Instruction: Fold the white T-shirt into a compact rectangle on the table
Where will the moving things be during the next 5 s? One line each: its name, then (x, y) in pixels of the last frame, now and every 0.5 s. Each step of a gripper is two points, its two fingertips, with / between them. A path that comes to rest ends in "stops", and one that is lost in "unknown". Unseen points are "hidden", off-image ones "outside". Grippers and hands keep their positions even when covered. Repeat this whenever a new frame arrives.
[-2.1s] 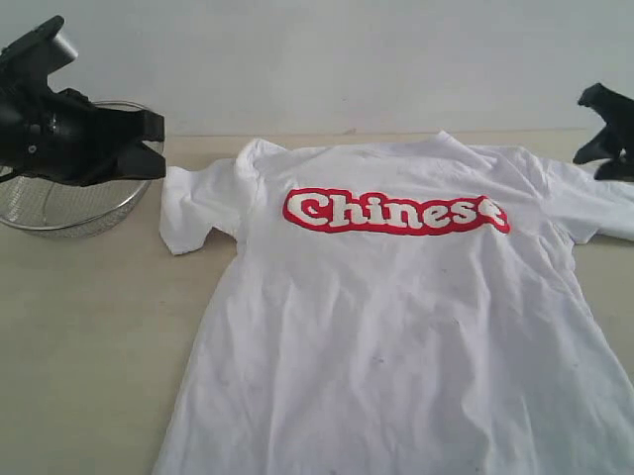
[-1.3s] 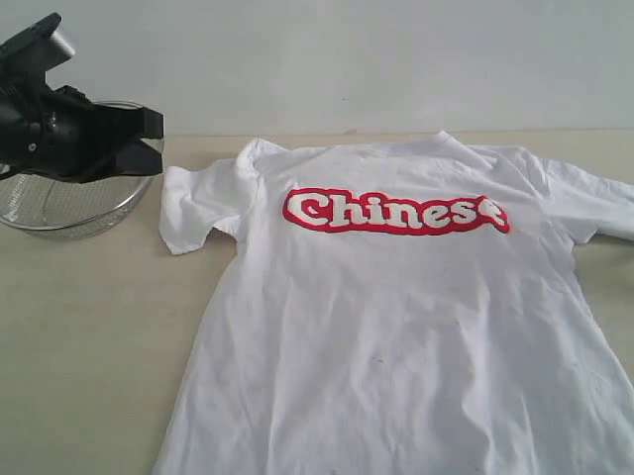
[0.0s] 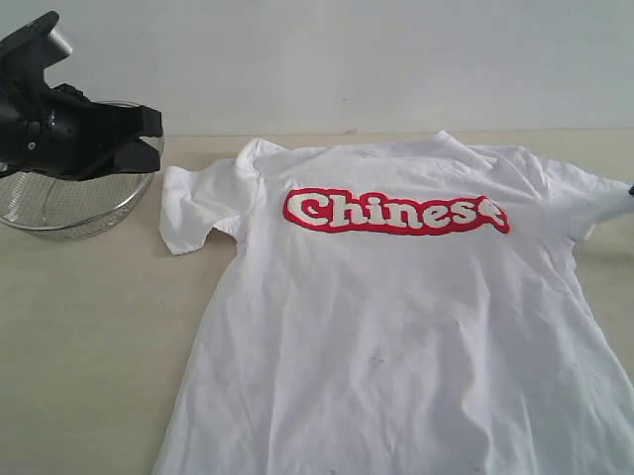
robot's right gripper: (632, 193)/(632, 193) (531, 169)/(531, 170) (482, 177)/(483, 177) (467, 178)/(486, 194) (444, 167)/(461, 190) (491, 127)/(493, 129) (514, 174)/(514, 174) (505, 197)/(505, 197) (487, 204)/(487, 204) (497, 190)/(497, 190) (490, 216)/(490, 216)

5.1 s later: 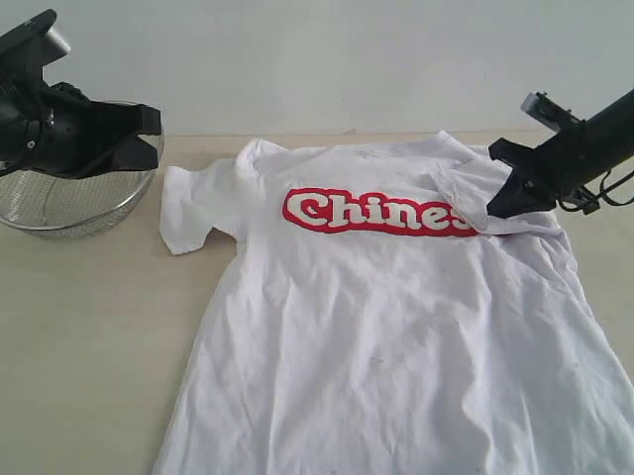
robot's right gripper: (489, 214)/(489, 214) (499, 192)/(499, 192) (499, 227)/(499, 227) (503, 216)/(504, 217) (546, 184)/(547, 184) (543, 222)/(544, 222) (536, 199)/(537, 199) (539, 131)/(539, 132) (525, 183)/(525, 184) (523, 170)/(524, 170) (523, 145)/(524, 145)

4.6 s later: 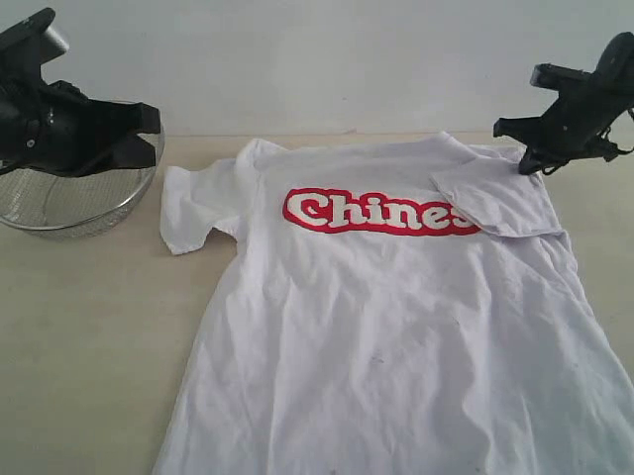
robot's left gripper: (149, 157)/(153, 156) (149, 157)/(153, 156) (149, 157)/(153, 156) (149, 157)/(153, 156) (158, 149)/(161, 147) (198, 184)/(201, 183) (222, 211)/(223, 208) (201, 288)/(219, 245) (213, 242)/(226, 208) (209, 243)/(222, 209) (208, 252)/(224, 220)
robot's right gripper: (523, 167)/(524, 167) (522, 144)/(522, 144) (544, 48)/(544, 48) (477, 127)/(477, 127) (459, 190)/(459, 190) (460, 185)/(460, 185) stops

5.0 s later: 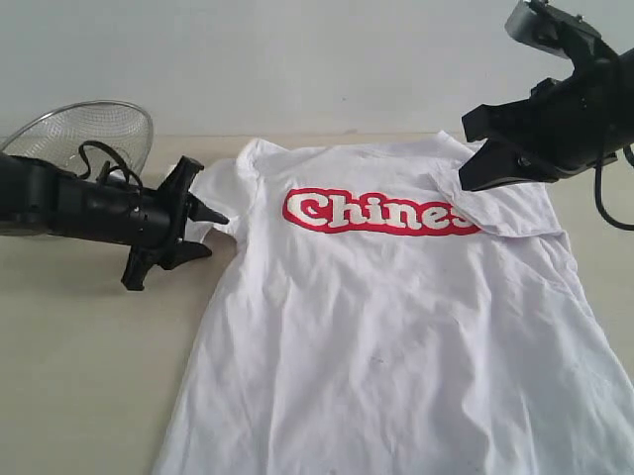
robot's left gripper: (208, 252)/(224, 220) (208, 245)/(223, 217) (215, 240)/(224, 224) (218, 235)/(221, 228) (227, 196)/(229, 193) (271, 208)/(273, 206) (202, 90)/(204, 87) (54, 80)/(58, 78) (41, 83)/(45, 80) (42, 83)/(46, 81) (46, 85)/(50, 83)
robot's right gripper: (460, 181)/(461, 181) (460, 181)/(461, 181) (460, 183)/(460, 183) (460, 183)/(460, 183) (459, 183)/(460, 183) (460, 183)/(460, 183) (384, 154)/(386, 153) (286, 166)/(304, 135) (210, 237)/(216, 198) (190, 258)/(193, 219) (190, 232)/(224, 222)

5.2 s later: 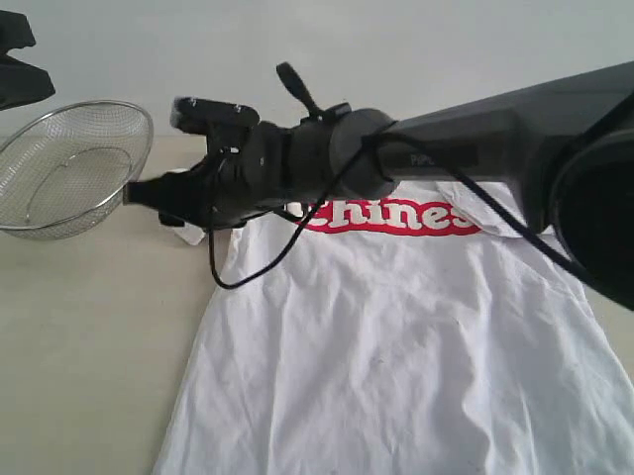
robot's right gripper: (162, 209)/(201, 212) (148, 180)/(180, 208) (186, 220)/(213, 244) (180, 195)/(207, 220) (175, 202)/(200, 227) (170, 205)/(183, 220) (170, 200)/(170, 200) (186, 156)/(186, 157) (189, 153)/(189, 153) (209, 169)/(209, 169) (229, 172)/(229, 172)

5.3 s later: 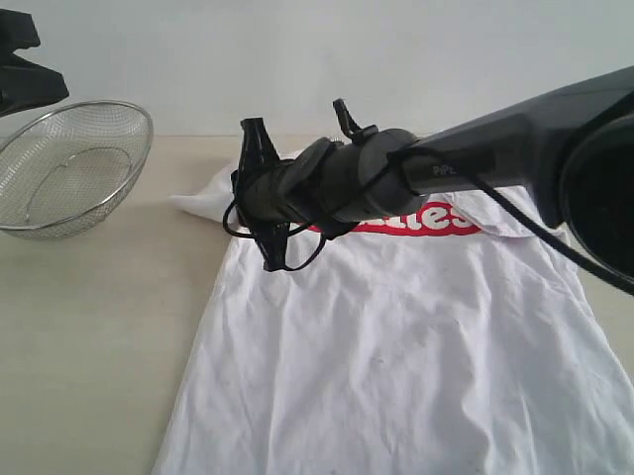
robot's left gripper: (61, 88)/(64, 86) (71, 93)/(74, 91) (102, 112)/(104, 109) (163, 189)/(164, 185) (198, 228)/(212, 191) (193, 240)/(210, 199) (208, 233)/(220, 206) (199, 203)/(201, 200) (200, 132)/(202, 129) (259, 176)/(261, 174) (288, 186)/(299, 177)
robot's right gripper: (239, 190)/(240, 202) (217, 158)/(239, 221) (256, 136)/(278, 169) (307, 131)/(341, 141) (313, 138)/(347, 140) (315, 143)/(349, 144) (315, 144)/(349, 144) (315, 144)/(349, 144) (316, 155)/(350, 155) (314, 157)/(348, 158) (313, 159)/(348, 160)

